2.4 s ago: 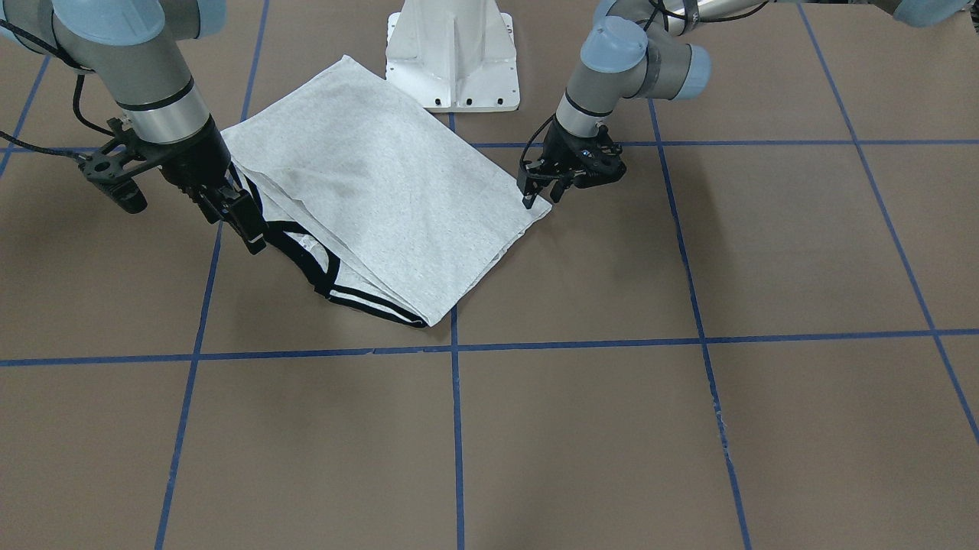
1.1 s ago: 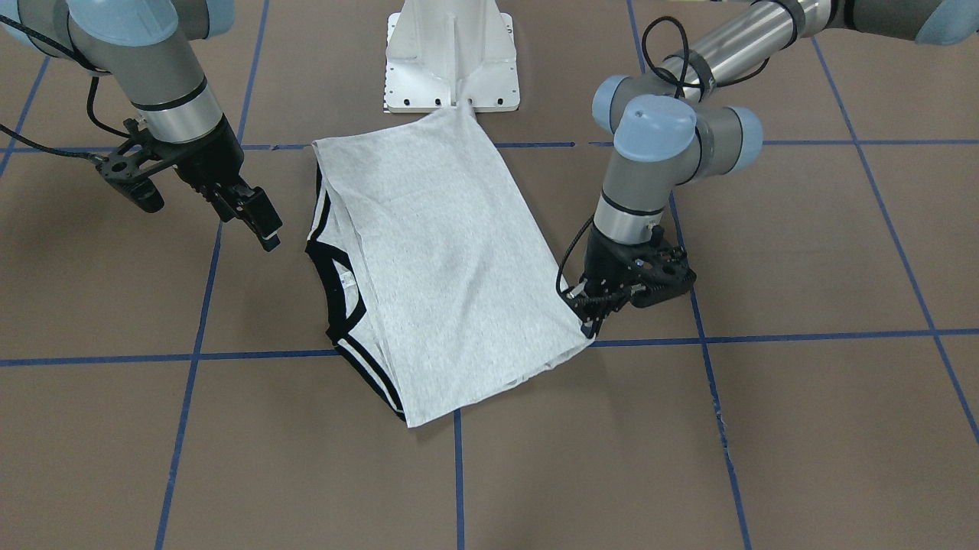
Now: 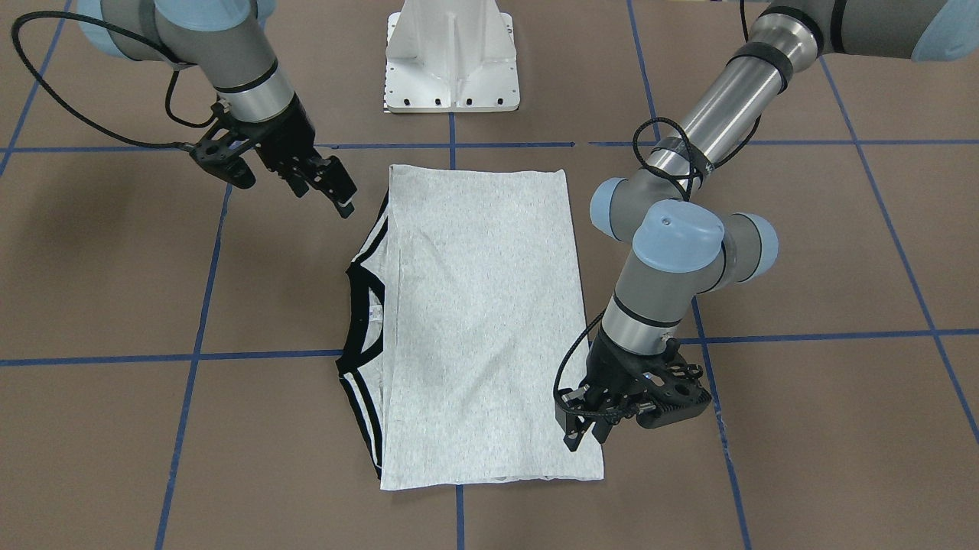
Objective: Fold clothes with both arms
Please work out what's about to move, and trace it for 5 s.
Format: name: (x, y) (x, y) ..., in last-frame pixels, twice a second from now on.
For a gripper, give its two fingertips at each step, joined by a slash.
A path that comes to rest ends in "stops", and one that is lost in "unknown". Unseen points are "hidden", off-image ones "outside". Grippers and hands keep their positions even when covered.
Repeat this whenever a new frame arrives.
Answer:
robot's left gripper: (597, 441)/(573, 447) (607, 396)/(581, 401) (611, 391)/(584, 396) (609, 391)/(583, 395) (609, 390)/(582, 395) (611, 390)/(584, 395) (613, 390)/(586, 394) (619, 376)/(592, 380) (584, 300)/(562, 303) (560, 211)/(542, 216) (563, 191)/(546, 198)
robot's right gripper: (346, 217)/(304, 197) (415, 191)/(375, 172) (432, 186)/(394, 167) (428, 192)/(391, 172) (426, 198)/(390, 178) (422, 201)/(393, 183) (414, 199)/(402, 191) (412, 192)/(410, 191) (410, 188)/(408, 187) stops

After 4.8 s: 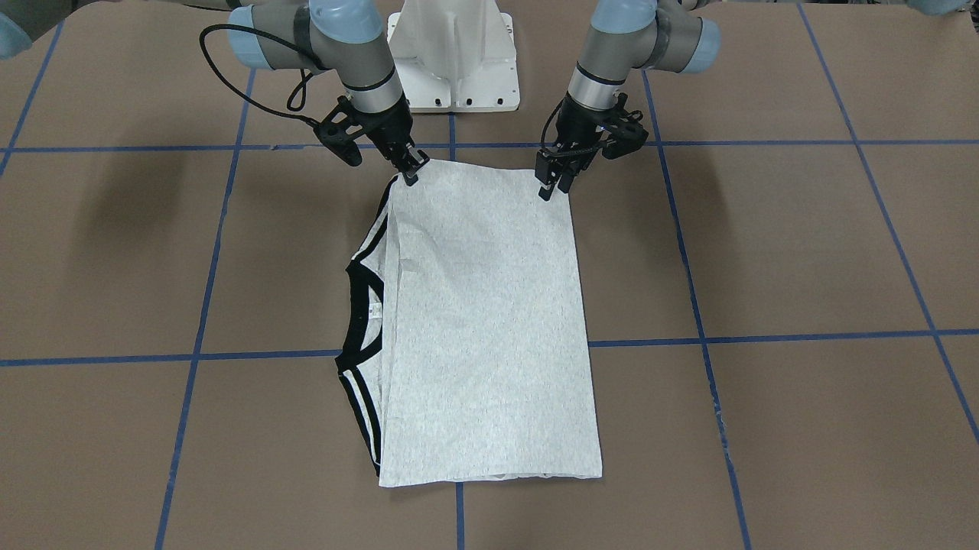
grey shirt with black trim: (470, 322) (470, 322) (470, 322) (470, 322) (469, 322) (466, 315) (462, 303) (457, 284) (452, 264) (449, 253) (454, 271)
robot's left gripper: (560, 194)/(543, 201) (564, 180)/(547, 188) (564, 170)/(547, 178) (562, 168)/(546, 176) (560, 171)/(552, 175) (557, 170)/(557, 170) (536, 131)/(536, 131) (514, 71)/(514, 71) (518, 77)/(518, 77) (541, 158)/(541, 158) (554, 234)/(554, 234)
robot's right gripper: (411, 184)/(409, 183) (412, 184)/(410, 182) (412, 184)/(410, 182) (411, 184)/(409, 182) (411, 184)/(409, 183) (410, 184)/(408, 182) (393, 163)/(390, 162) (373, 105)/(371, 103) (373, 124)/(371, 122) (379, 194)/(377, 192) (384, 262)/(382, 259)

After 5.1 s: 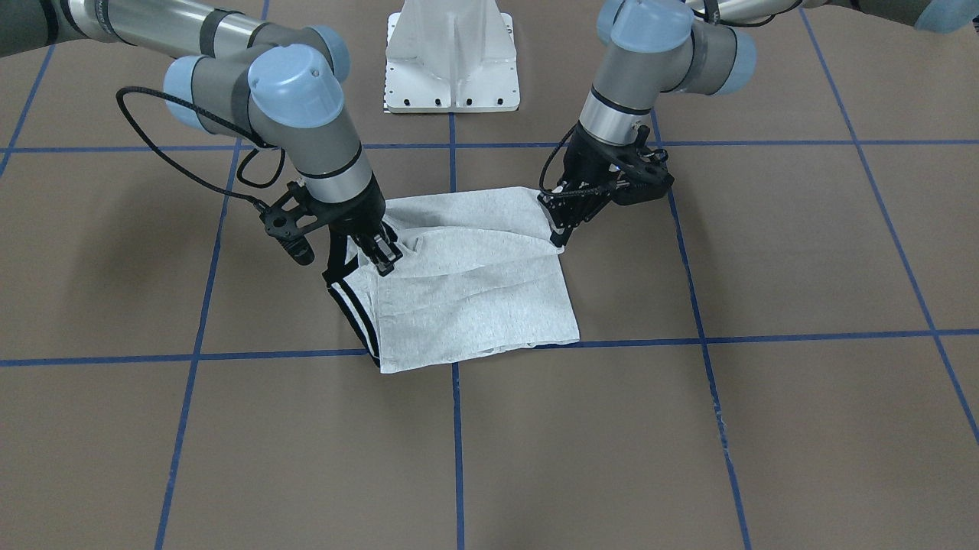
robot's left gripper: (557, 245)/(557, 245) (594, 332)/(582, 335) (642, 378)/(612, 383) (759, 346)/(725, 340) (921, 273)/(876, 259) outside/(956, 248) outside/(972, 243) outside outside outside outside
robot's right gripper: (386, 274)/(384, 271) (396, 364)/(369, 341) (326, 414)/(277, 381) (106, 386)/(47, 372) outside outside outside outside outside outside outside

